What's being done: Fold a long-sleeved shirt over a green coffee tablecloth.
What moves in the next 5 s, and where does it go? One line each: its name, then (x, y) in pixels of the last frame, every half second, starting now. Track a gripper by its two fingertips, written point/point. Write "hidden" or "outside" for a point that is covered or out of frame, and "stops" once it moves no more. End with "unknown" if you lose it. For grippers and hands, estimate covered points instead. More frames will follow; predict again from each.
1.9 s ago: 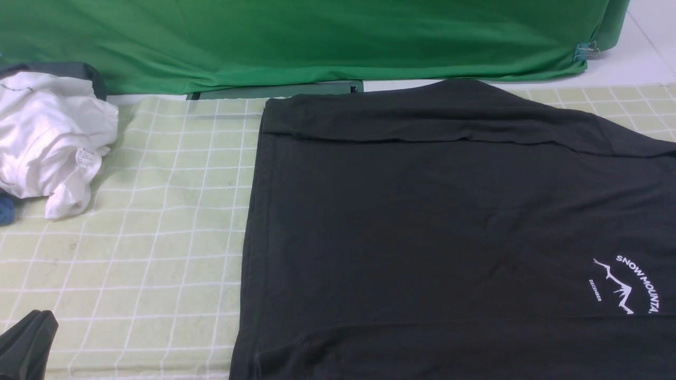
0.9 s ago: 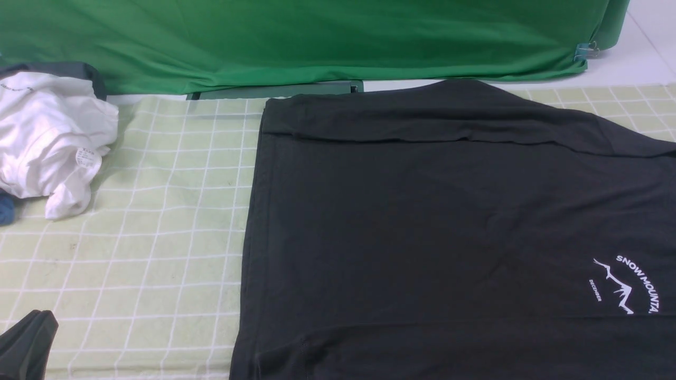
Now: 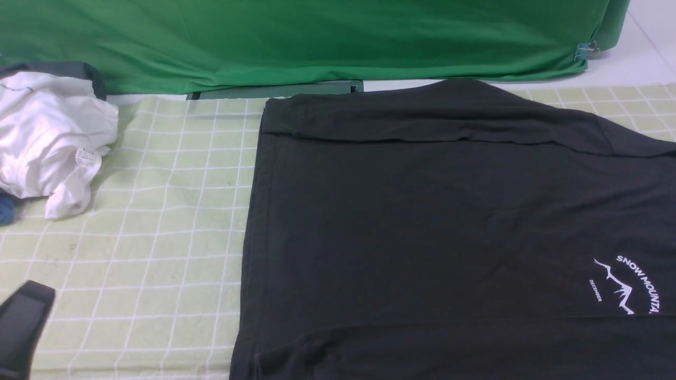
black long-sleeved shirt: (465, 241) (465, 241) (465, 241) (465, 241) (465, 241) (465, 241) (462, 241) (461, 241) (461, 241) (459, 240) (452, 234)
robot's left gripper: (41, 295)/(41, 294) (37, 173)/(38, 172) (254, 318)/(256, 318) (266, 341)/(293, 346) (253, 359)/(294, 369) (280, 359)/(288, 360) (275, 295)/(277, 295) (262, 361)/(266, 361) (256, 373)/(273, 372) (271, 344)/(273, 344) (251, 165)/(252, 165)
robot's right gripper: outside outside outside (673, 247)/outside (670, 224)/outside (669, 213)/outside stops

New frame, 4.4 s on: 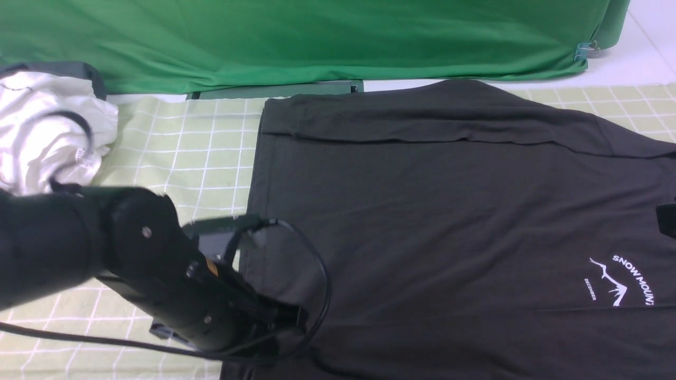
robot's left gripper: (267, 358)/(269, 358) (254, 188)/(255, 188) (266, 188)/(268, 188) (243, 125)/(267, 116) (270, 131)/(289, 116) (290, 136)/(306, 120) (298, 125)/(301, 122) (323, 60)/(324, 59) (312, 204)/(313, 204) (279, 207)/(294, 204) (217, 271)/(259, 271)
robot's right gripper: (666, 213)/outside (666, 214)/outside (665, 213)/outside (664, 214)/outside (664, 214)/outside (663, 214)/outside (663, 215)/outside (662, 215)/outside (662, 221)/outside (663, 241)/outside (668, 277)/outside

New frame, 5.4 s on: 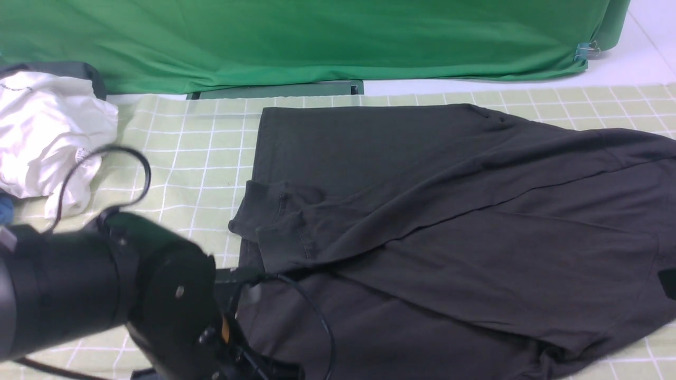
black long-sleeved shirt: (449, 245) (449, 245) (449, 245) (449, 245) (449, 245) (449, 245) (450, 251) (447, 247) (444, 215) (445, 198) (446, 183)
robot's left gripper: outside outside outside outside outside outside outside (245, 331)/(247, 331) (245, 172)/(247, 171) (257, 108)/(258, 108) (262, 113)/(270, 112)
robot's right gripper: (668, 279)/outside (667, 274)/outside (665, 278)/outside outside/(598, 366) outside/(591, 344) (564, 361)/(569, 345) outside (591, 356)/(593, 352) (538, 175)/(541, 173) (508, 123)/(511, 121) (503, 119)/(522, 109)

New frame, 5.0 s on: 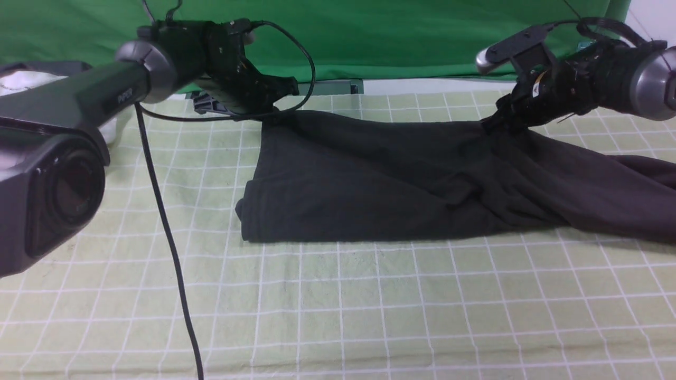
black long-sleeved shirt: (446, 183) (446, 183) (446, 183) (446, 182) (446, 180) (451, 177) (448, 179) (451, 179) (467, 175) (417, 169) (400, 176)
robot's left gripper: (263, 114)/(270, 112) (231, 45)/(268, 37) (251, 94)/(288, 86) (263, 94)/(300, 84) (266, 93)/(301, 83) (270, 90)/(297, 83) (270, 90)/(298, 83) (276, 84)/(304, 75) (252, 68)/(275, 63) (211, 3)/(213, 2) (162, 83)/(163, 83)
robot's right gripper: (502, 120)/(521, 110) (609, 82)/(633, 70) outside outside outside outside outside outside outside (415, 48)/(420, 48) (286, 136)/(307, 135)

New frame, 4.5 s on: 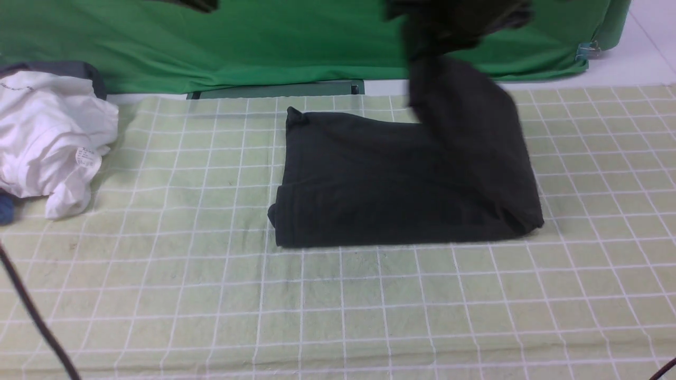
black long-sleeved shirt: (414, 169) (400, 176) (391, 180) (391, 180) (391, 180) (395, 193) (398, 217) (401, 241) stops
robot's left gripper: (204, 3)/(206, 3) (161, 85)/(163, 85) (195, 133)/(200, 132) (261, 230)/(289, 226) (272, 231)/(297, 227) (286, 257)/(288, 257) (266, 319)/(269, 319) (232, 269)/(261, 270) (226, 247)/(259, 248) (227, 242)/(260, 243) (229, 233)/(262, 233)
robot's right gripper: (397, 52)/(403, 53) (283, 138)/(310, 137) (430, 144)/(475, 129) (506, 234)/(547, 219) (494, 233)/(519, 224) (513, 250)/(517, 249) (533, 286)/(547, 283) (577, 236)/(601, 227) outside outside outside

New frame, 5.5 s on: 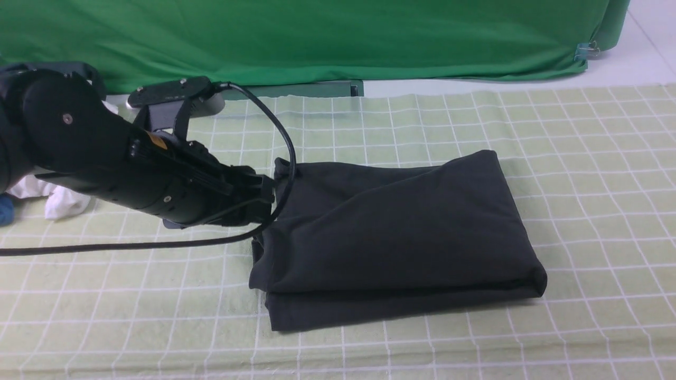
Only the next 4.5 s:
robot's left gripper: (232, 215)/(265, 215) (232, 208)/(265, 208) (231, 206)/(263, 206) (230, 200)/(262, 200) (233, 198)/(241, 199) (188, 210)/(189, 211) (193, 226)/(194, 226) (166, 243)/(167, 243) (43, 236)/(45, 237) (18, 222)/(20, 223)

